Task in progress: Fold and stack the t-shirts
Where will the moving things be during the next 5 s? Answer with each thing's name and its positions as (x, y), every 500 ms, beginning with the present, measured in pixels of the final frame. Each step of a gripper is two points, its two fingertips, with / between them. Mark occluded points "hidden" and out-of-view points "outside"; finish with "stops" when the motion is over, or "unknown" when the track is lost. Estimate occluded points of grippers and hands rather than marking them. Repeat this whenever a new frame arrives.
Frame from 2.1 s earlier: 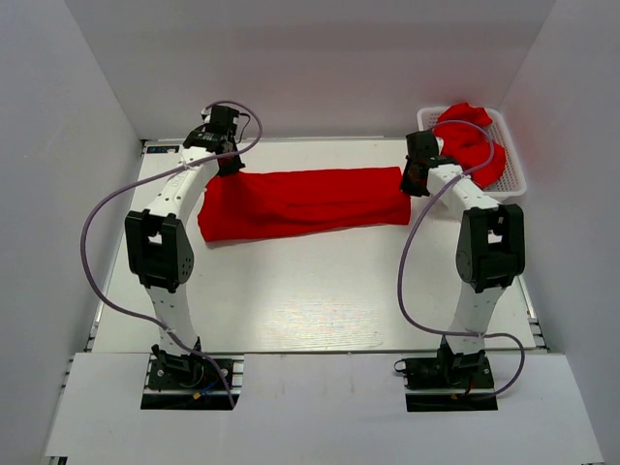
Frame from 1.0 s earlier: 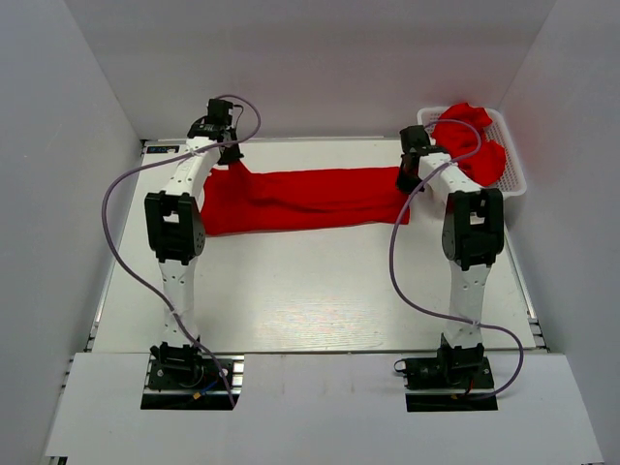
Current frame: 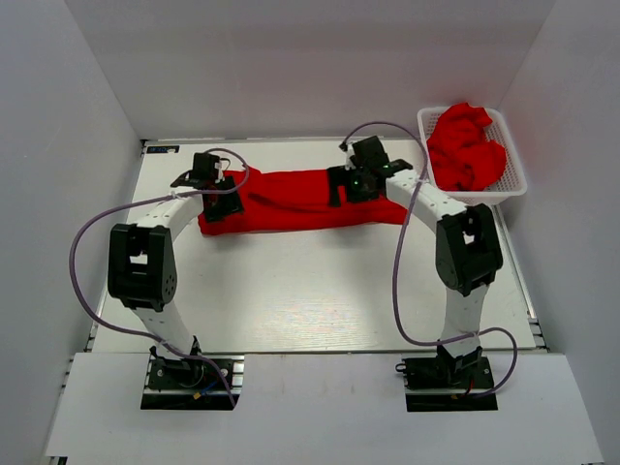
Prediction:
robot's left gripper: (224, 219)/(242, 212) (233, 227)/(248, 222) (231, 228)/(245, 223) (230, 228)/(243, 223) (226, 207)/(246, 201) (243, 203)/(258, 199) (259, 191)/(266, 189) (269, 186)/(281, 183) (282, 176)/(294, 174) (274, 176)/(292, 175) (249, 201)/(272, 197)
robot's right gripper: (330, 205)/(355, 200) (318, 217)/(341, 213) (323, 204)/(347, 203) (334, 177)/(359, 177) (346, 195)/(372, 195) (351, 198)/(377, 198) (356, 196)/(382, 196) (356, 195)/(382, 195) (356, 192)/(382, 192) (355, 185)/(382, 185) (347, 175)/(372, 176)

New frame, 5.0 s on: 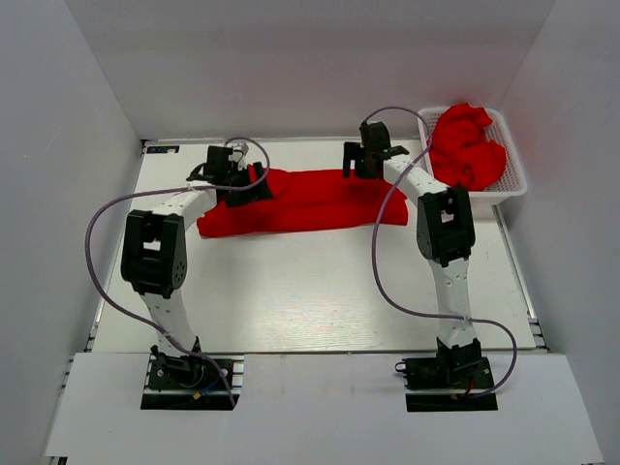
red t-shirt: (301, 201) (316, 203) (317, 214) (314, 222) (314, 223) (314, 223) (314, 223) (314, 222) (314, 220) (314, 206) (313, 196)
robot's left gripper: (249, 201)/(272, 197) (259, 178)/(278, 171) (305, 161)/(322, 156) (310, 159)/(327, 154) (260, 155)/(287, 151) (262, 300)/(291, 297) (270, 300)/(288, 299) (283, 299)/(283, 299) (287, 290)/(287, 290) (288, 258)/(288, 258) (283, 224)/(283, 224)
robot's right gripper: (347, 175)/(372, 176) (355, 221)/(380, 224) (297, 301)/(314, 289) (281, 269)/(299, 256) (329, 253)/(357, 248) (349, 298)/(376, 297) (346, 309)/(365, 308) (347, 306)/(347, 306) (344, 292)/(344, 292) (341, 257)/(341, 257) (343, 223)/(343, 223)

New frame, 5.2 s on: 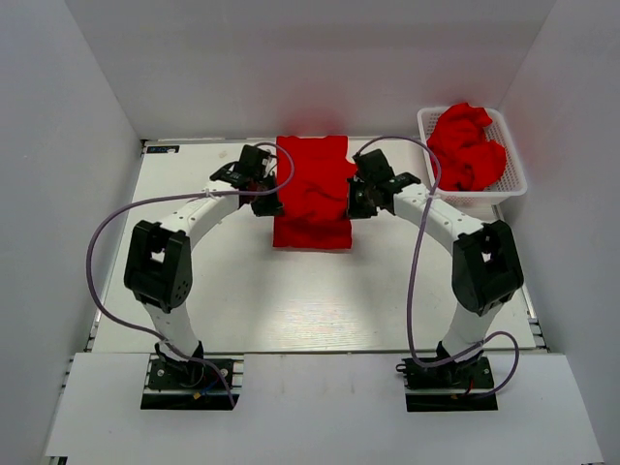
red t-shirt: (313, 193) (313, 191) (313, 189) (313, 189) (313, 189) (313, 189) (313, 188) (313, 188) (314, 198) (315, 218) (315, 214)
robot's left gripper: (283, 214)/(283, 214) (284, 208)/(284, 208) (283, 200)/(283, 200) (274, 199)/(293, 195) (251, 199)/(278, 192) (252, 231)/(279, 228) (249, 235)/(276, 234) (266, 232)/(279, 231) (273, 244)/(273, 244) (269, 255)/(269, 255) (270, 219)/(270, 219)
robot's right gripper: (345, 216)/(345, 216) (345, 206)/(345, 206) (345, 201)/(345, 201) (342, 196)/(348, 197) (337, 203)/(362, 204) (342, 235)/(368, 236) (340, 234)/(367, 235) (344, 234)/(354, 234) (349, 247)/(349, 247) (358, 262)/(358, 262) (359, 228)/(359, 228)

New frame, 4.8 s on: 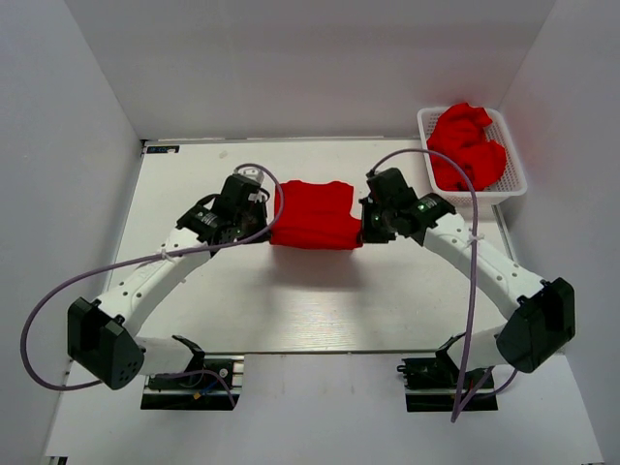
red t-shirt: (315, 215) (316, 213) (314, 209) (317, 202) (321, 198) (323, 196) (323, 195) (323, 195) (323, 195) (324, 195) (329, 198)
robot's left gripper: (269, 234)/(269, 234) (271, 204)/(271, 204) (269, 187)/(269, 187) (275, 176)/(275, 176) (287, 172)/(287, 172) (286, 160)/(308, 163) (275, 152)/(300, 154) (267, 166)/(292, 168) (273, 170)/(296, 175) (277, 172)/(297, 177) (282, 182)/(301, 188)
robot's right gripper: (359, 240)/(359, 240) (359, 210)/(359, 210) (350, 186)/(350, 186) (352, 181)/(352, 181) (358, 180)/(358, 180) (354, 182)/(366, 188) (348, 164)/(372, 170) (318, 165)/(341, 167) (332, 173)/(354, 178) (336, 174)/(357, 180) (339, 157)/(361, 161)

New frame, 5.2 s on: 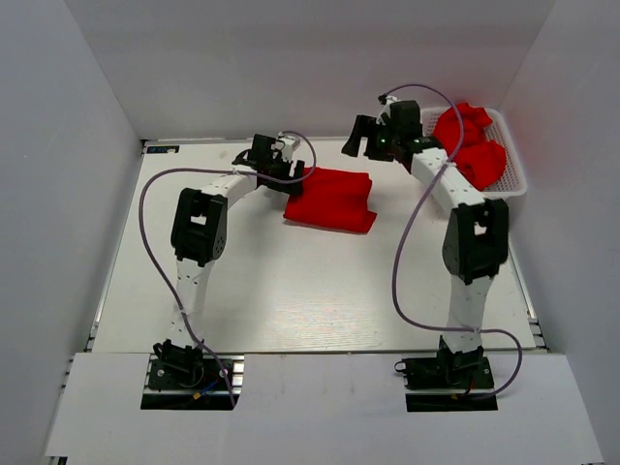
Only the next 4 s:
red t-shirt: (330, 200) (331, 201) (306, 195) (240, 179) (198, 173) (183, 167) (172, 167) stops
robot's left gripper: (283, 185)/(303, 192) (292, 195)/(305, 199) (286, 193)/(286, 193) (209, 171)/(209, 171) (165, 163)/(165, 163) (152, 154)/(152, 154) (129, 146)/(156, 154) (177, 143)/(207, 143) (235, 234)/(265, 236)
robot's right gripper: (344, 151)/(367, 154) (364, 193)/(390, 197) (391, 200)/(419, 209) (397, 211)/(426, 219) (392, 205)/(421, 212) (388, 197)/(417, 204) (384, 192)/(412, 198) (385, 202)/(413, 210) (390, 230)/(418, 238)

